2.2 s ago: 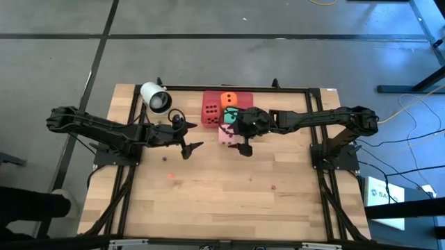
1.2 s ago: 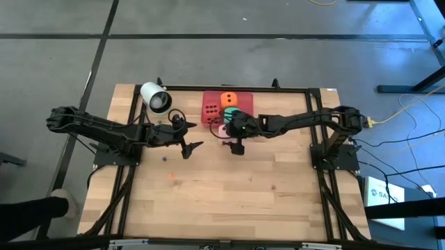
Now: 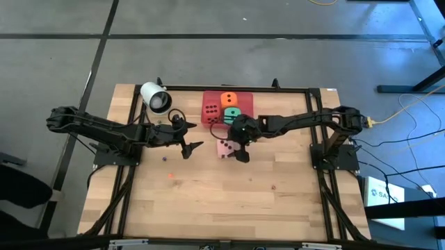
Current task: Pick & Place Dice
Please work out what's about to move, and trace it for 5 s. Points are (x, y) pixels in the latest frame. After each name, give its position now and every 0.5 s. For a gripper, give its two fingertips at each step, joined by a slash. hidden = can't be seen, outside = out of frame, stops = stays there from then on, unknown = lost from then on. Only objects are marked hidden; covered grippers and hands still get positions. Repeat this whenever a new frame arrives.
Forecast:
robot's right gripper: (228, 156)/(227, 141) (224, 151)/(223, 135) (226, 154)/(225, 138) (226, 153)/(225, 137) (227, 151)/(226, 136) (226, 149)/(227, 133) (227, 147)/(227, 135) (227, 143)/(227, 137) (230, 141)/(230, 136) (231, 139)/(230, 136) (231, 136)/(231, 135)

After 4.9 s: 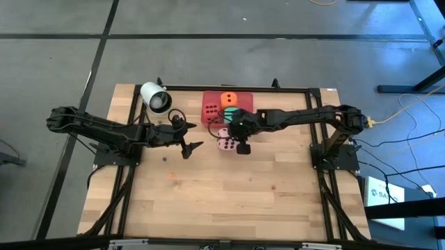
pink foam die: (228, 140) (223, 146) (219, 151) stops
robot's right gripper: (231, 137)/(231, 136) (231, 133)/(231, 133) (230, 137)/(230, 135) (228, 138)/(228, 136) (229, 152)/(227, 138) (224, 157)/(220, 139) (223, 151)/(219, 134) (224, 152)/(220, 135) (225, 154)/(219, 138) (225, 156)/(219, 141) (226, 159)/(220, 146)

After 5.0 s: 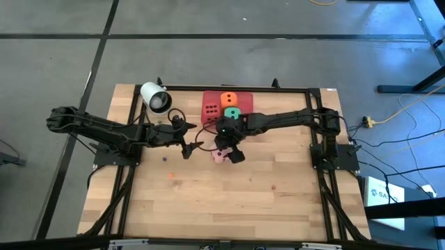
robot's right gripper: (226, 159)/(220, 146) (225, 159)/(219, 145) (226, 159)/(219, 144) (226, 158)/(219, 142) (225, 157)/(219, 141) (224, 157)/(218, 141) (222, 157)/(218, 141) (225, 157)/(220, 141) (225, 155)/(221, 139) (222, 158)/(220, 141) (218, 154)/(218, 138)

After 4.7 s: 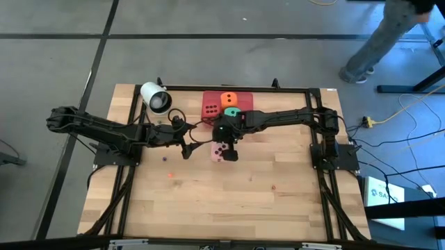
pink foam die: (220, 151) (220, 151) (219, 150) (219, 151) (220, 151) (220, 154) (220, 154) (220, 154) (220, 154) (225, 154) (233, 148)
robot's right gripper: (220, 155)/(219, 139) (218, 156)/(219, 140) (217, 158)/(218, 142) (218, 161)/(218, 144) (219, 162)/(217, 146) (220, 163)/(218, 147) (220, 167)/(218, 151) (222, 166)/(220, 150) (222, 165)/(220, 150) (225, 163)/(223, 148) (230, 153)/(228, 140)

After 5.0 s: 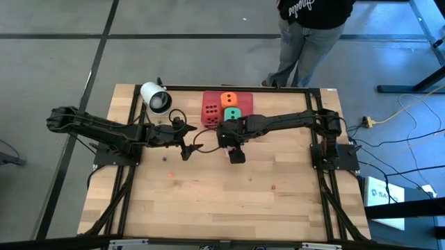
pink foam die: (233, 148) (234, 148) (235, 148) (236, 148) (241, 142) (249, 130) (252, 114) (248, 106) (245, 104) (242, 104) (241, 103)
robot's right gripper: (230, 153)/(228, 140) (233, 150)/(232, 142) (235, 149)/(234, 145) (237, 148)/(236, 145) (241, 141)/(240, 138) (245, 133)/(244, 131) (249, 112)/(249, 111) (247, 100)/(247, 99) (244, 105)/(244, 104) (243, 109)/(243, 109) (242, 106)/(242, 105)

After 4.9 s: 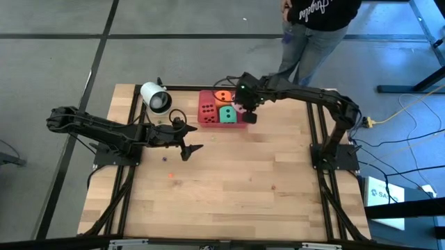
pink foam die: (241, 103) (241, 102) (241, 102) (241, 102) (241, 110) (241, 110) (239, 112) (237, 115) (238, 115) (241, 115) (242, 114)
red plastic tray: (224, 108) (224, 108) (224, 108) (224, 108) (223, 115) (223, 115) (221, 116) (219, 117) (221, 118) stops
orange foam die: (223, 99) (223, 99) (223, 99) (223, 99) (223, 105) (223, 105) (222, 106) (220, 108) (222, 108) stops
green foam die: (227, 115) (227, 115) (227, 115) (227, 115) (225, 122) stops
robot's right gripper: (243, 106)/(243, 106) (241, 100)/(244, 89) (240, 92)/(242, 84) (244, 89)/(244, 88) (242, 101)/(242, 101) (243, 94)/(243, 94) (238, 108)/(238, 107) (235, 110)/(235, 110) (232, 119)/(232, 119) (233, 116)/(233, 116) (241, 105)/(241, 105)

